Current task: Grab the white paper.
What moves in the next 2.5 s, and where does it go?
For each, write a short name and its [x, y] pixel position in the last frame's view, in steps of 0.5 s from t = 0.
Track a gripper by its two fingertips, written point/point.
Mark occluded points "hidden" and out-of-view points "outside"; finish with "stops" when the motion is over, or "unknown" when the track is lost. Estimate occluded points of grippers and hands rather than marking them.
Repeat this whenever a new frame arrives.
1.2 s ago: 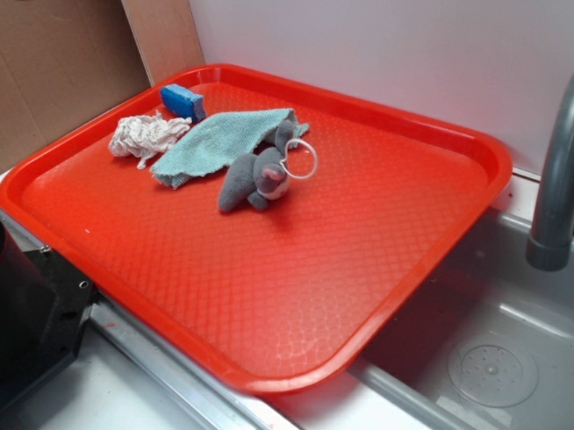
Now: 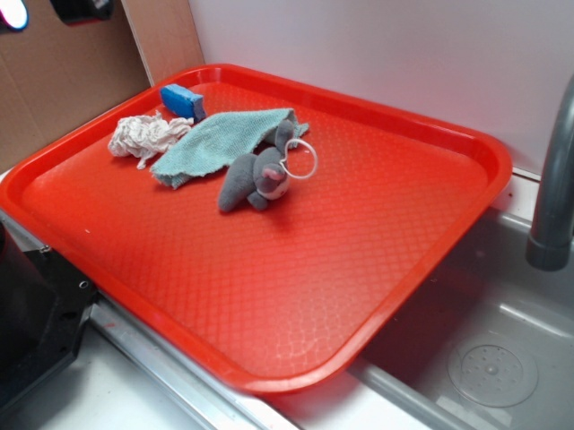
crumpled white paper: [148, 137] [148, 137] [148, 137] [152, 136] [152, 129] [140, 98]
robot's right gripper: [18, 29]/[88, 22] [58, 94]/[126, 77] [100, 132]/[160, 118] [129, 147]/[178, 137] [140, 142]/[164, 139] [133, 105]/[152, 104]

